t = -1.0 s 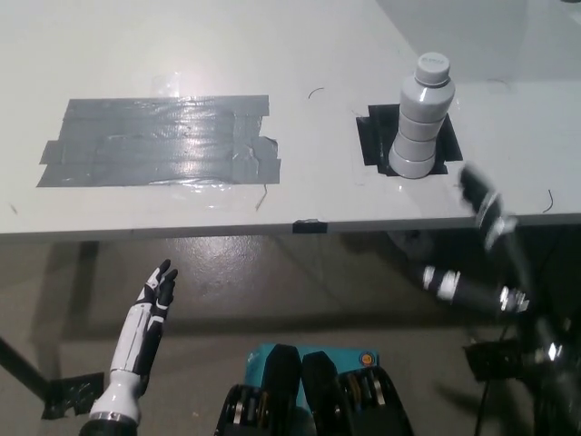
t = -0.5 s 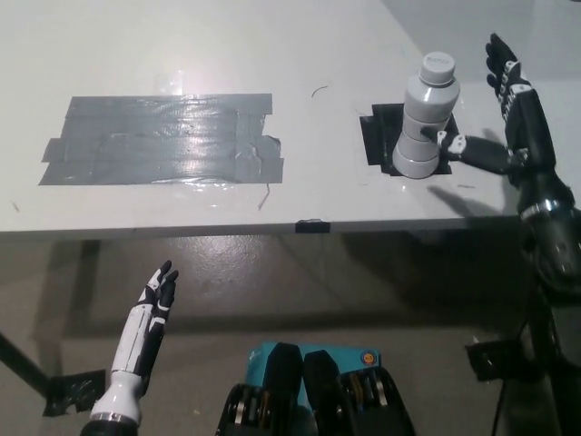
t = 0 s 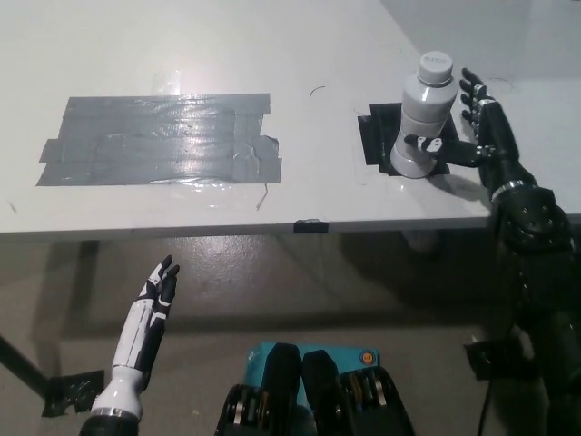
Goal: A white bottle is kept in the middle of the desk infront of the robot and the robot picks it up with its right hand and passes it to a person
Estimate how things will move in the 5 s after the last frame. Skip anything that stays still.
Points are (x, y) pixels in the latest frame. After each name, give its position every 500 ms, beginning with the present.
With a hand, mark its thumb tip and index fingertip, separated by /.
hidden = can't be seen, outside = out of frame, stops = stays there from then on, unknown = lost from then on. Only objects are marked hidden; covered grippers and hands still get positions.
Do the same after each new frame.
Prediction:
white plastic bottle: (424, 116) (423, 109) (419, 96) (398, 89) (332, 72) (319, 82) (311, 64) hidden hidden hidden hidden
left robot hand: (177, 266)/(170, 256) (178, 260)/(171, 250) (179, 252)/(172, 242) (181, 247)/(172, 234) (185, 259)/(173, 231) (185, 258)/(174, 229) (186, 258)/(176, 232) (188, 261)/(177, 235) (188, 262)/(179, 239) (192, 256)/(180, 234) (195, 250)/(182, 224)
right robot hand: (406, 139)/(464, 69) (396, 139)/(431, 94) (396, 124)/(417, 95) (375, 116)/(397, 89) (313, 99)/(332, 74) (301, 116)/(325, 81) (294, 120)/(337, 73) (303, 130)/(345, 66) (340, 190)/(386, 110) (385, 255)/(432, 168) (391, 279)/(436, 191)
human hand: outside outside outside outside (312, 9)/(289, 25) (324, 31)/(294, 44) (321, 8)/(290, 19) outside outside outside outside

